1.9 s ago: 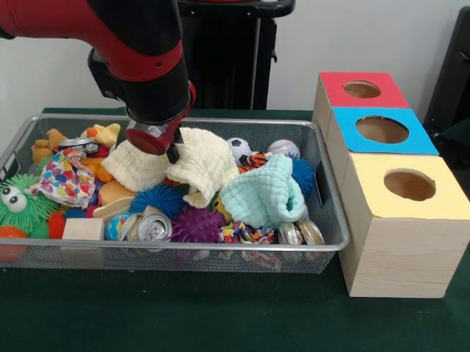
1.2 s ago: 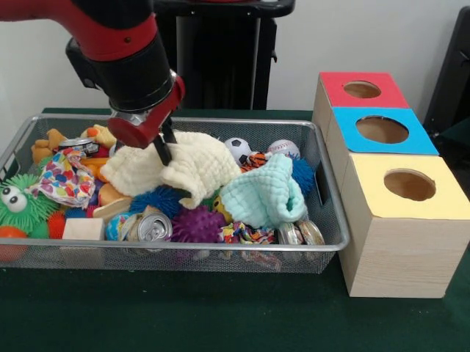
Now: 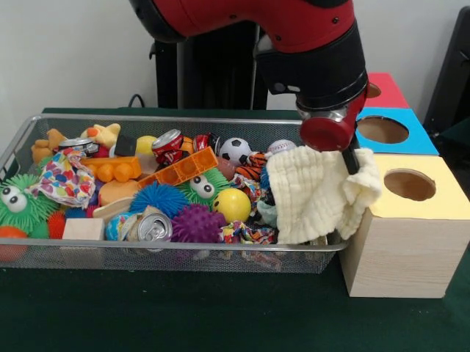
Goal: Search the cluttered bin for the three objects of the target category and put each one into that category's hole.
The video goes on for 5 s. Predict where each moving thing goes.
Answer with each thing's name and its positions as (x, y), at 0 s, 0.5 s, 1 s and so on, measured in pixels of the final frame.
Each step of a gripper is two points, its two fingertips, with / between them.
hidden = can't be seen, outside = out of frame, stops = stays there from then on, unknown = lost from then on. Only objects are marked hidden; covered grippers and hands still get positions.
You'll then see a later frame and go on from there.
cream cloth: (319, 191) (312, 196) (292, 197) (267, 200) (257, 202) stops
gripper: (358, 170)/(358, 170) (339, 180)/(339, 180) (287, 189)/(287, 189) (239, 185)/(239, 185) (231, 176)/(220, 197) (215, 155)/(203, 175) (147, 128)/(133, 148) (74, 140)/(54, 159) (43, 152)/(23, 170) (46, 160)/(26, 178) (52, 166)/(32, 184)

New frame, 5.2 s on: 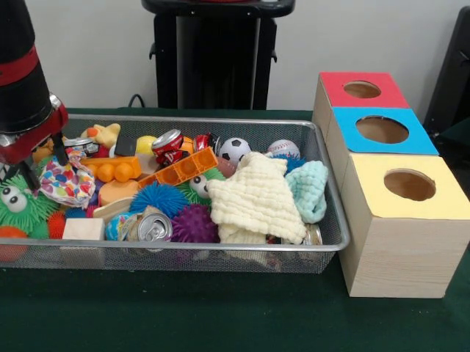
crumpled polka-dot paper: (65, 179) (69, 181) (71, 185) (73, 183) (87, 166) (139, 154) (191, 170) (205, 174) (191, 172) (170, 165) (163, 164)
gripper: (57, 169)/(38, 188) (77, 181)/(59, 200) (95, 193)/(85, 205) (91, 199)/(91, 199) (94, 184)/(94, 184) (156, 153)/(156, 153) (223, 173)/(223, 173) (248, 168)/(237, 187) (229, 154)/(218, 175) (132, 135)/(120, 154) (81, 141)/(65, 159)

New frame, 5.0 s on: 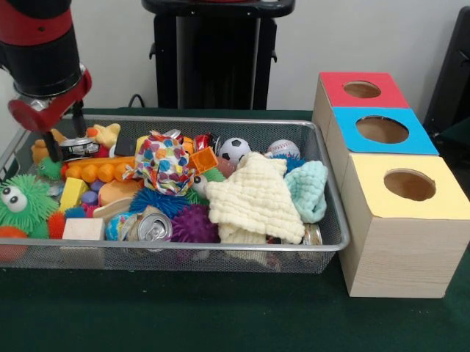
gripper: (81, 141)/(65, 159) (59, 152)/(40, 170) (44, 169)/(24, 188) (26, 192)/(7, 212) (34, 198)/(17, 219) (43, 197)/(27, 218) (47, 202)/(32, 224) (53, 212)/(39, 234) (47, 198)/(33, 220) (23, 182)/(9, 204) (24, 188)/(9, 210)

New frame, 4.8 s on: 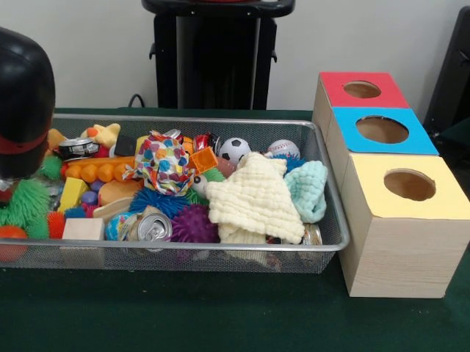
green spiky toy with eyes: (18, 202) (17, 207) (19, 208) (36, 184) (85, 164) (152, 172) (192, 172) (197, 168) (181, 166) (176, 187) (178, 194)
gripper: (21, 184)/(6, 206) (29, 215)/(15, 232) (28, 227)/(28, 227) (39, 190)/(39, 190) (103, 156)/(103, 156) (161, 179)/(160, 180) (207, 169)/(206, 169) (215, 157)/(209, 169) (194, 151)/(180, 171) (130, 123)/(111, 143) (84, 97)/(61, 117)

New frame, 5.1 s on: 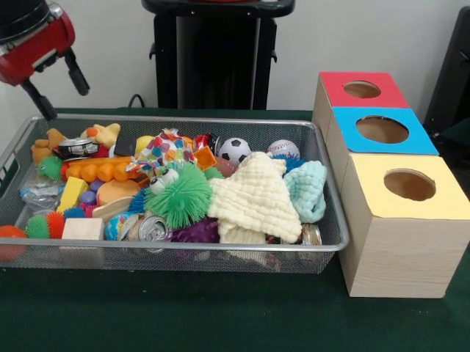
gripper: (82, 98)/(59, 117) (57, 125)/(34, 144) (28, 157)/(5, 177) (2, 174)/outside outside (10, 175)/outside (26, 192)/(2, 209) (50, 203)/(29, 221) (70, 210)/(51, 228) (70, 205)/(52, 223) (53, 195)/(33, 212)

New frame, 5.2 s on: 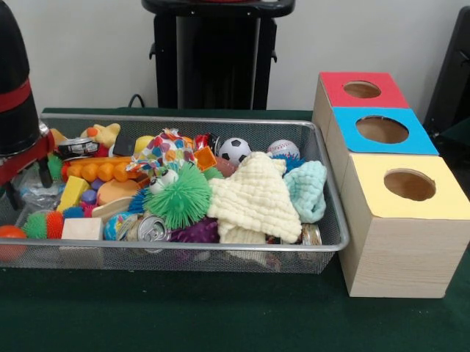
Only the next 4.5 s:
gripper: (41, 191)/(20, 208) (25, 190)/(2, 206) (40, 205)/(18, 221) (43, 206)/(21, 221) (39, 197)/(18, 211) (40, 198)/(18, 212) (41, 199)/(18, 214) (52, 196)/(30, 211) (52, 196)/(31, 211) (56, 195)/(35, 210)

